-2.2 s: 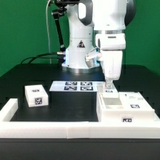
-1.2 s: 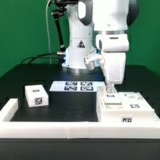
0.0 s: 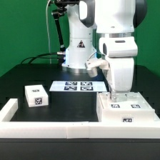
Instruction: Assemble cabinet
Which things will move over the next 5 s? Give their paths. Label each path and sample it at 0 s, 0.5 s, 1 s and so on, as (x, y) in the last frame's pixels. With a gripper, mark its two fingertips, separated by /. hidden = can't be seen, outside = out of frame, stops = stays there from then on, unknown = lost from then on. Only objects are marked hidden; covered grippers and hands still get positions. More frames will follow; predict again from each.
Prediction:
gripper: (114, 100)/(114, 99) (115, 101)/(114, 97) (114, 91)/(111, 85) (107, 78)/(109, 77) (108, 79)/(121, 77) (107, 81)/(128, 78) (104, 84)/(130, 81) (102, 87)/(129, 84) (102, 99)/(129, 96) (102, 108)/(129, 104) (109, 108)/(124, 106)

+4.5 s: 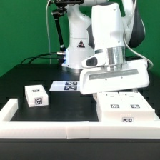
white cabinet door: (112, 101) (111, 100) (110, 100) (110, 98) (111, 95) (112, 92) (113, 91) (113, 92) (115, 99) (116, 103) (116, 103)
white cabinet body: (124, 109) (123, 108) (122, 108) (121, 105) (122, 101) (123, 97) (123, 95) (124, 95) (125, 98) (126, 99) (126, 99)
gripper: (102, 108)/(129, 104) (109, 108)/(124, 106) (114, 107)/(115, 107) (113, 102)/(113, 102) (116, 81)/(116, 81) (119, 75)/(119, 75) (118, 69)/(118, 69) (122, 66)/(122, 66) (120, 67)/(120, 67) (124, 66)/(124, 66) (106, 75)/(122, 73)

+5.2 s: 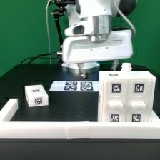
white cabinet top block: (36, 96) (36, 96) (36, 96) (36, 96) (36, 96) (36, 96) (36, 95) (38, 94) (59, 76) (80, 59) (97, 51)
gripper: (89, 78)/(110, 75) (57, 79)/(83, 76) (57, 80)/(83, 77) (29, 83)/(53, 80) (23, 89)/(47, 85) (22, 97)/(46, 93) (26, 98)/(43, 95) (28, 96)/(45, 94) (47, 77)/(64, 74) (71, 58)/(89, 56) (73, 58)/(91, 56)

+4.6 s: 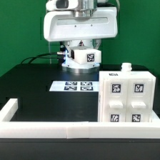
white cabinet top block: (84, 55) (100, 50) (115, 45) (118, 46) (124, 53) (127, 57) (131, 58) (129, 59) (126, 63) stops
gripper: (73, 57)/(91, 55) (74, 57)/(92, 55) (103, 46)/(124, 45) (106, 48)/(126, 47) (112, 55)/(133, 53) (115, 60)/(136, 57) (119, 61)/(140, 58) (116, 61)/(136, 58) (113, 65)/(134, 63) stops

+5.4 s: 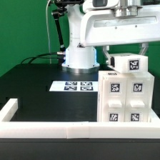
gripper: (114, 65)/(137, 63) (116, 65)/(139, 63) (118, 64)/(138, 64) (121, 64)/(136, 64) (123, 64)/(132, 65) (127, 64)/(129, 66) (130, 63)/(128, 65) (131, 50)/(133, 48) (128, 50)/(140, 46) (124, 49)/(150, 43) (119, 51)/(154, 44)

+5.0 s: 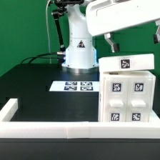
white cabinet door: (116, 102) (116, 102) (116, 102) (116, 102) (116, 101) (116, 101) (116, 100) (116, 100) (117, 100) (118, 99) (118, 99)
white cabinet top block: (126, 63) (126, 63) (126, 63) (126, 63) (126, 63) (126, 63) (129, 63) (129, 63) (128, 63) (129, 63) (131, 62)
gripper: (119, 51)/(154, 44) (119, 50)/(153, 44) (122, 53)/(147, 48) (125, 57)/(139, 54) (125, 64)/(133, 60) (126, 64)/(132, 61) (120, 65)/(137, 61) (119, 64)/(141, 62) (117, 64)/(142, 62) (119, 63)/(140, 61) (123, 62)/(137, 62)

